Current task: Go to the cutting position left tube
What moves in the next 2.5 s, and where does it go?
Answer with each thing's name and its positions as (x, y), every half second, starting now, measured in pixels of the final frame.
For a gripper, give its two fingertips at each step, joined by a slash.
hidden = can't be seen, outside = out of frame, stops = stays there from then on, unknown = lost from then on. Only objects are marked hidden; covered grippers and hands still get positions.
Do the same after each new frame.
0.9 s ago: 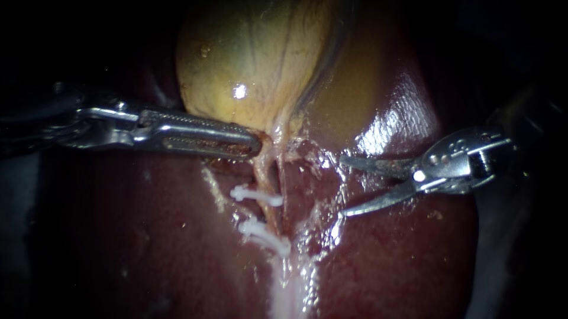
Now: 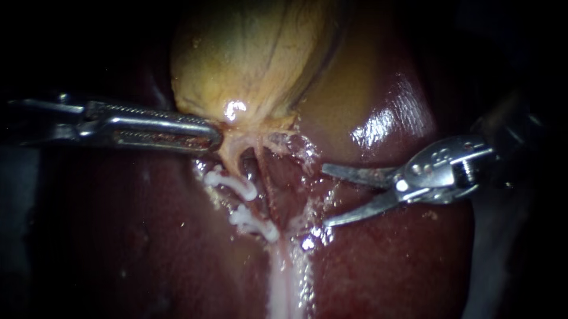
left gripper: (222, 134)/(219, 144) (224, 135)/(222, 146) (226, 136)/(224, 147) (228, 138)/(226, 148) (231, 139)/(229, 150) (233, 140)/(231, 151)
right gripper: (321, 168)/(323, 224) (280, 184)/(279, 237) (250, 193)/(245, 240) (227, 198)/(218, 237) (206, 201)/(200, 241) (193, 202)/(192, 246)

